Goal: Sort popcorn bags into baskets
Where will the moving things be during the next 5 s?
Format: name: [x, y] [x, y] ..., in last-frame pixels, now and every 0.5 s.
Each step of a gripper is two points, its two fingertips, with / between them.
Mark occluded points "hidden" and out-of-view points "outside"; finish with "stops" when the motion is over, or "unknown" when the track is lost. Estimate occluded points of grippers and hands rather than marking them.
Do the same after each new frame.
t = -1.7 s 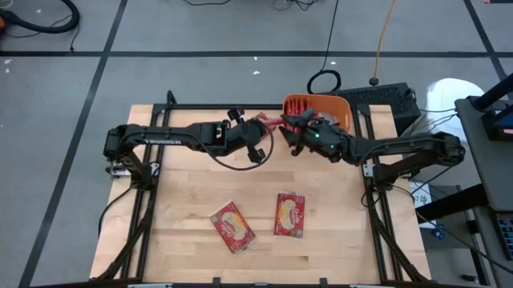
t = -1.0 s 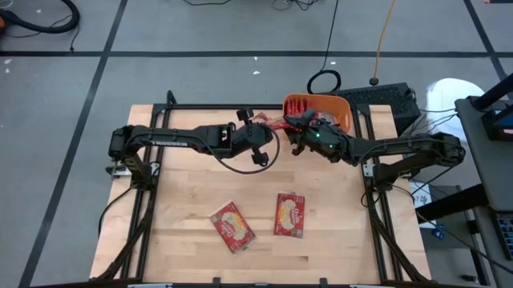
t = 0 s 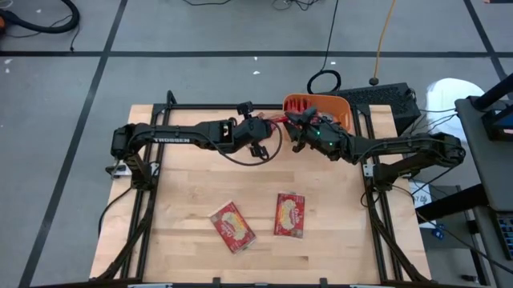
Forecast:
red popcorn bag: [276, 122] [276, 122] [278, 119] [280, 117] [295, 107] [317, 97] [327, 93] [325, 99] [322, 106] [319, 114] [318, 117]
robot's left gripper: [264, 121]/[265, 122] [268, 122]/[268, 123] [270, 125]/[270, 127] [270, 122]/[273, 135] [245, 123]/[254, 135] [236, 138]/[242, 145] [238, 145]/[244, 151] stops
robot's right gripper: [285, 113]/[283, 121] [284, 115]/[283, 121] [284, 117]/[284, 120] [282, 118]/[282, 120] [301, 106]/[301, 107] [323, 96]/[324, 97] [327, 98]/[328, 99] [325, 99]/[326, 99] [321, 104]/[322, 104] [318, 115]/[319, 115] [321, 115]/[322, 116]

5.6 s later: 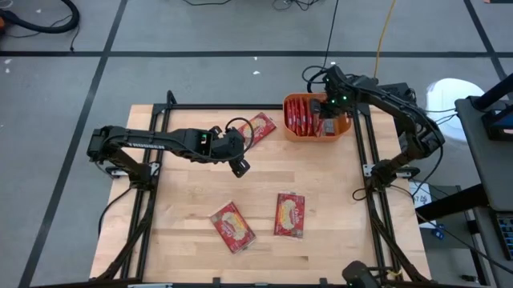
robot's left gripper: [239, 146]/[244, 153] [239, 147]/[244, 153] [239, 147]/[244, 153] [239, 147]/[244, 153] [239, 147]/[244, 153] [236, 150]/[241, 155] [227, 173]/[231, 180] [206, 201]/[212, 213] [208, 217]/[213, 228] [206, 209]/[208, 224] [208, 211]/[209, 223]
robot's right gripper: [318, 117]/[320, 118] [316, 116]/[318, 116] [313, 110]/[318, 110] [308, 110]/[311, 110] [307, 102]/[311, 103] [312, 104]/[315, 105] [320, 132]/[323, 133] [305, 149]/[307, 149] [306, 164]/[308, 163] [311, 171]/[313, 168] [314, 180]/[315, 177]

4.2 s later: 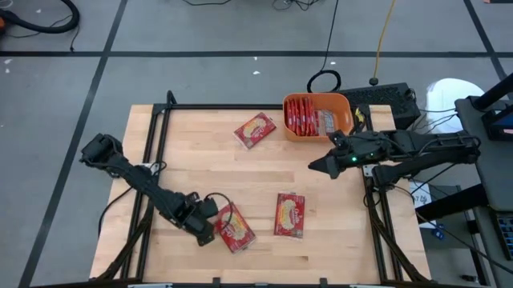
red popcorn bag: [232, 227] [233, 227] [233, 227] [244, 229] [248, 228] [248, 227] [253, 230] [257, 226] [257, 207] [255, 190] [252, 174]
robot's left gripper: [207, 215]/[211, 228] [205, 208]/[207, 221] [211, 213]/[211, 223] [224, 216]/[224, 217] [237, 207]/[237, 207] [233, 218]/[236, 220] [239, 217]/[247, 219] [250, 212]/[250, 212] [253, 196]/[253, 196] [250, 180]/[250, 180] [250, 164]/[250, 164]
robot's right gripper: [309, 167]/[310, 165] [312, 175]/[313, 172] [313, 178]/[314, 175] [311, 166]/[313, 164] [306, 168]/[308, 166] [294, 177]/[297, 175] [294, 181]/[297, 179] [295, 182]/[297, 179] [290, 184]/[291, 181] [277, 174]/[279, 170] [260, 167]/[264, 157]

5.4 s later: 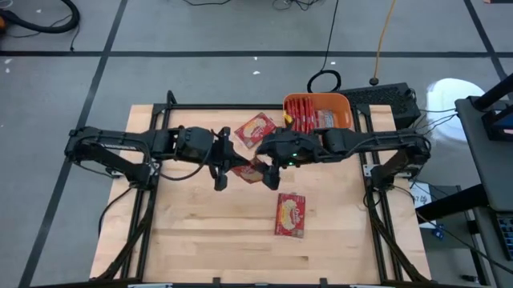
red popcorn bag: [252, 170] [251, 168] [259, 151] [272, 124] [286, 97] [289, 102] [285, 107] [286, 111] [275, 136] [270, 152] [271, 161]
robot's left gripper: [250, 163]/[250, 163] [248, 161]/[248, 163] [232, 130]/[236, 140] [248, 120]/[251, 125] [275, 117]/[273, 121] [279, 108]/[279, 111] [280, 108]/[281, 110] [283, 112]/[283, 113] [272, 133]/[270, 133] [267, 152]/[266, 152] [268, 162]/[267, 163]
robot's right gripper: [252, 166]/[257, 153] [252, 164]/[253, 162] [267, 136]/[267, 136] [288, 98]/[288, 98] [304, 94]/[304, 94] [308, 107]/[308, 107] [302, 111]/[302, 111] [310, 109]/[309, 109] [313, 132]/[310, 136] [293, 149]/[291, 158] [291, 156]/[291, 162]

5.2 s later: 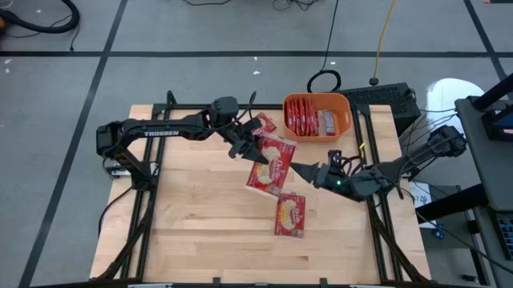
red popcorn bag: [271, 165] [269, 167] [277, 163] [285, 160] [285, 164] [285, 165] [294, 150] [316, 114] [339, 81] [321, 76] [312, 62]
robot's left gripper: [268, 163]/[267, 163] [266, 165]/[266, 165] [274, 161]/[274, 161] [281, 159]/[281, 160] [281, 162]/[281, 162] [281, 163]/[281, 164] [280, 142]/[279, 145] [265, 125]/[265, 130] [260, 133]/[263, 139] [258, 126]/[262, 132] [258, 131]/[262, 137]
robot's right gripper: [291, 161]/[291, 164] [292, 179]/[295, 168] [295, 169]/[298, 166] [298, 163]/[297, 164] [293, 159]/[293, 159] [290, 159]/[290, 159] [297, 155]/[297, 155] [324, 113]/[324, 113] [347, 79]/[348, 79] [323, 72]/[324, 72] [315, 65]/[316, 65]

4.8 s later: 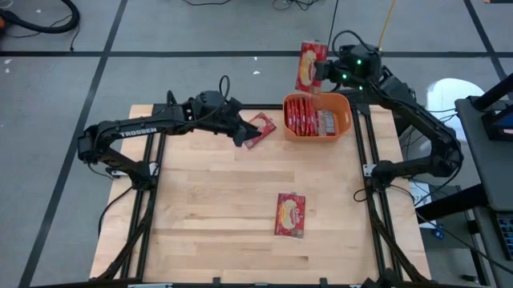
red popcorn bag: [311, 69] [313, 51] [326, 60] [334, 83] [326, 105] [324, 115] [321, 116] [321, 116] stops
robot's right gripper: [314, 64]/[315, 64] [318, 46]/[319, 47] [327, 55]/[328, 55] [333, 78]/[334, 78] [325, 101]/[326, 101] [323, 106]/[324, 106] [320, 108]/[321, 108] [319, 109]/[321, 110] [316, 109]/[321, 109] [315, 110]/[317, 110] [314, 110]/[314, 110]

